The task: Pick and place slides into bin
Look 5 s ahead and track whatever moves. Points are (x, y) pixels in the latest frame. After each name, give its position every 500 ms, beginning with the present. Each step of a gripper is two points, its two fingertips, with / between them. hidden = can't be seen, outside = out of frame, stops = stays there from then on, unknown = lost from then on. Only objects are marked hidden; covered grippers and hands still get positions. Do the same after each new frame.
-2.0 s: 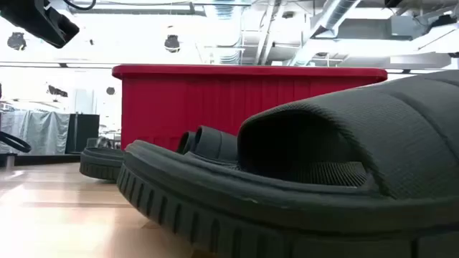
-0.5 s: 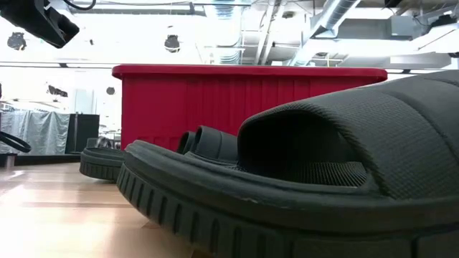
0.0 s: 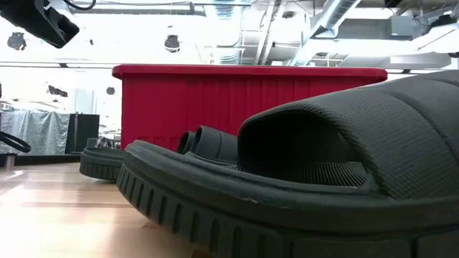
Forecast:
robot's left gripper: (63, 42)/(63, 42) (63, 42)/(63, 42) (63, 42)/(63, 42) (91, 19)/(91, 19) outside (147, 29)/(147, 29) (133, 85)/(133, 85) (101, 83)/(101, 83) (87, 136)/(87, 136) (88, 146)/(88, 146) (107, 139)/(105, 140)

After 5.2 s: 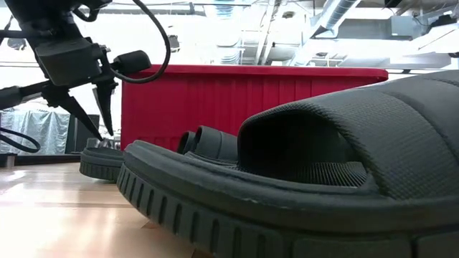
black slide sandal: (164, 154) (164, 154) (163, 154) (162, 154) (161, 154) (156, 153) (143, 150) (133, 146) hidden hidden hidden
robot's left gripper: (110, 138)/(102, 142) (108, 144)/(95, 148) (105, 153)/(92, 157) (112, 166)/(99, 170) (108, 170)/(103, 171) (99, 168)/(99, 168) (76, 151)/(76, 151) (51, 117)/(50, 117) (45, 77)/(45, 78) (96, 21)/(96, 21) outside

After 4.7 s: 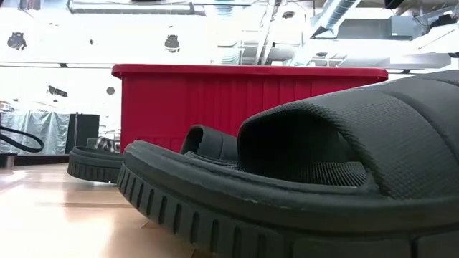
robot's left gripper: outside outside/(149, 0) (189, 21)/(190, 22) (195, 85)/(195, 85) (179, 112)/(179, 112) (169, 125)/(169, 125) (168, 134)/(168, 134) stops

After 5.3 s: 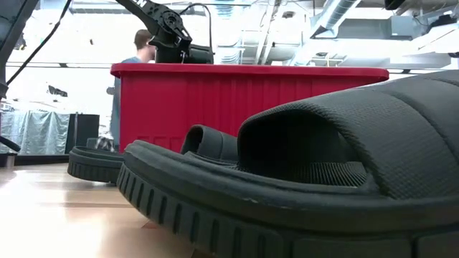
robot's left gripper: (162, 133)/(161, 137) (158, 130)/(156, 133) (170, 119)/(169, 122) (170, 98)/(168, 100) (171, 72)/(169, 72) (166, 41)/(163, 39) outside outside (142, 19)/outside (135, 40)/(105, 22) (138, 64)/(107, 50)

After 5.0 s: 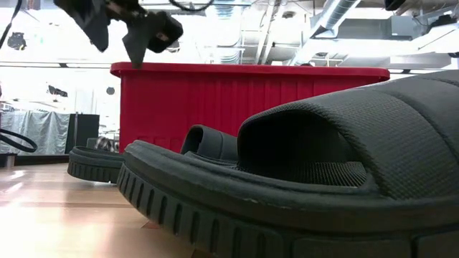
robot's left gripper: (138, 64)/(107, 50) (93, 151)/(56, 143) (78, 170)/(37, 166) (92, 137)/(52, 134) (106, 128)/(59, 128) (110, 132)/(65, 132) (103, 147)/(57, 148) (98, 148)/(50, 147) (91, 170)/(42, 171) (91, 174)/(44, 176) (70, 180)/(67, 181)

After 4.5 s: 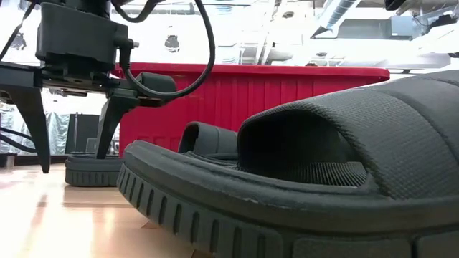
black slide sandal: (164, 160) (163, 160) (161, 161) (154, 148) (144, 125) (144, 91) (178, 39) (217, 10) hidden (224, 23) (218, 75)
robot's left gripper: (91, 174)/(44, 176) (70, 180)/(67, 181) (69, 174)/(69, 174) (51, 148)/(51, 148) (37, 103)/(37, 103) (53, 35)/(53, 35) outside outside outside outside (201, 48)/(201, 48)

